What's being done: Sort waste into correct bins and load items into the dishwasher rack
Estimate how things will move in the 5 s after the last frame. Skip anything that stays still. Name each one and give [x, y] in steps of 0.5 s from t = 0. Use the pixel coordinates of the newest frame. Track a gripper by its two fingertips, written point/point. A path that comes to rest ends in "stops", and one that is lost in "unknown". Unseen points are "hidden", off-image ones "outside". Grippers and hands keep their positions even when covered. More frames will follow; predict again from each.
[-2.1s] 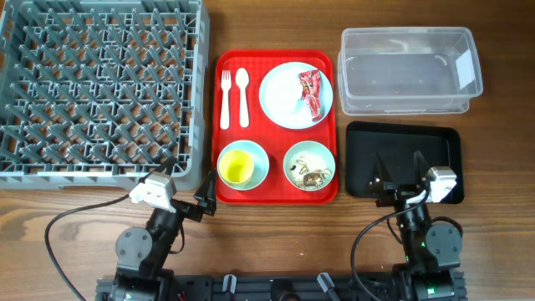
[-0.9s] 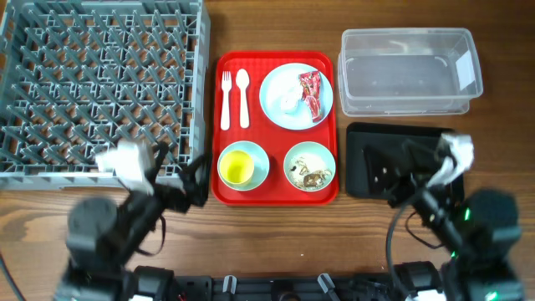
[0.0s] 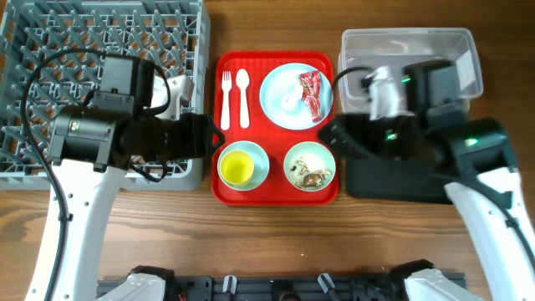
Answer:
yellow cup: [237, 167] [237, 167] [237, 167] [248, 151] [261, 130] [263, 138] [259, 154] [256, 155] [245, 153] [215, 150] [185, 147]
light blue bowl: [243, 165] [243, 165] [243, 165] [240, 168] [236, 172] stops
robot's left gripper: [191, 144]/[221, 140] [128, 170]/[163, 154] [109, 188]/[151, 165] [108, 189]/[151, 164] [145, 158]/[187, 145] [216, 146]/[245, 155] [238, 154]/[248, 170] [240, 158]/[246, 171] [234, 155]/[245, 165] [152, 155]/[179, 147] [144, 150]/[171, 140]
robot's right gripper: [316, 138]/[348, 136] [257, 164]/[279, 159] [251, 165]/[261, 164] [252, 167]/[253, 167] [280, 120]/[280, 120] [277, 134]/[277, 134] [262, 142]/[262, 142] [262, 141]/[262, 141] [279, 128]/[273, 109] [324, 119]/[340, 119] [304, 165]/[330, 154]

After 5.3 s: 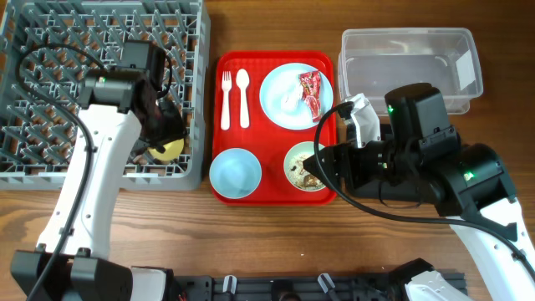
yellow cup: [167, 145] [170, 149] [172, 152] stops
green bowl: [309, 166] [309, 166] [309, 166] [309, 166] [312, 166] [315, 165] [318, 164] [352, 156] [369, 155] [366, 150] [369, 143]
rice and food scraps: [310, 172] [310, 172] [310, 172] [310, 172] [312, 172] [315, 172] [317, 171] [357, 164] [379, 168] [378, 175] [378, 176]
robot's left gripper: [147, 145]/[175, 135] [142, 154]/[180, 138] [141, 138]/[181, 120] [131, 136]/[183, 132] [130, 139]/[182, 137] stops
robot's right gripper: [305, 165]/[331, 154] [306, 165]/[332, 154] [303, 156]/[331, 144] [303, 148]/[327, 145] [273, 177]/[296, 174] [276, 171]/[288, 170] [293, 164]/[293, 164] [329, 140]/[329, 140] [358, 152]/[358, 152] [359, 144]/[359, 144] [363, 137]/[363, 137]

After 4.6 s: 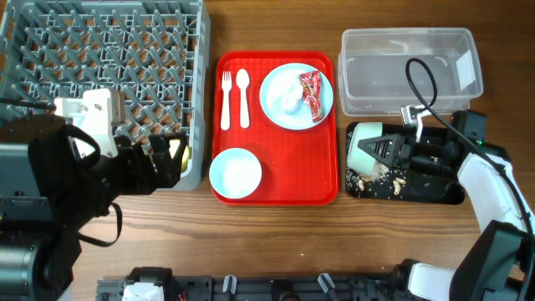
green bowl: [365, 148] [369, 142] [376, 148] [379, 141] [339, 157] [312, 165] [308, 167] stops
crumpled white tissue: [291, 100] [291, 100] [291, 100] [291, 100] [291, 100] [291, 100] hidden hidden hidden [364, 86] [364, 86]
robot's right gripper: [359, 144]/[359, 144] [367, 135]/[367, 135] [374, 140]/[374, 140] [377, 134]/[377, 134] [318, 163]/[318, 163] [283, 171]/[296, 166] [269, 111]/[288, 106] [281, 103]/[296, 101] [293, 89]/[294, 89] [359, 60]/[378, 63] [297, 77]/[322, 72]

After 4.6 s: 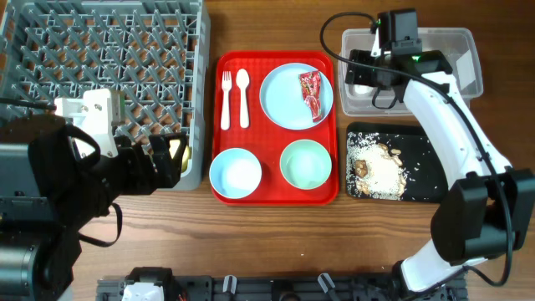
red wrapper: [311, 94] hidden hidden [310, 75] [350, 57] [375, 63] [375, 68] stops
robot's right gripper: [350, 69]/[379, 72] [287, 84]/[312, 78] [304, 101]/[322, 97] [313, 104]/[313, 104] [369, 64]/[369, 64] [350, 73]/[380, 74] [321, 118]/[362, 112] [340, 149]/[382, 116] [341, 177]/[382, 130] [332, 188]/[370, 155] [328, 186]/[364, 156]

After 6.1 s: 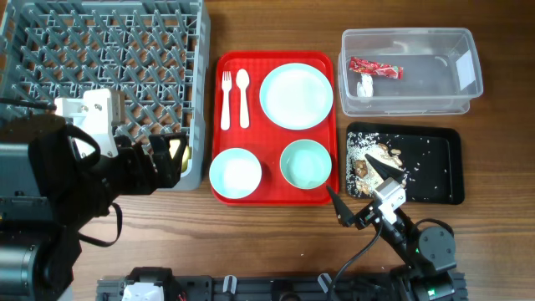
robot's left gripper: [130, 140]/[182, 138] [130, 140]/[182, 138] [130, 140]/[182, 138] [130, 140]/[182, 138] [130, 140]/[182, 138] [133, 141]/[184, 138] [154, 136]/[201, 125] [212, 102]/[247, 99] [235, 105]/[255, 104] [240, 103]/[251, 103] [243, 105]/[244, 105]

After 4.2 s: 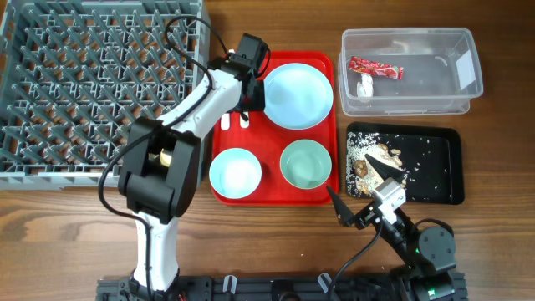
white plastic spoon: [243, 98] [243, 99] [229, 97] [184, 86] hidden hidden hidden hidden hidden hidden hidden
white plastic fork: [226, 100] [226, 100] [226, 100] [226, 100] [226, 100] [229, 100] [232, 100] [237, 107] [200, 103] [186, 108] hidden
robot's left gripper: [238, 103]/[256, 103] [245, 102]/[246, 102] [235, 96]/[235, 96] [174, 87]/[179, 87] [211, 87]/[234, 89] [225, 100]/[241, 100] [232, 103]/[235, 103] [237, 111]/[238, 111] [182, 82]/[187, 82] [175, 84]/[208, 82] [218, 123]/[252, 121]

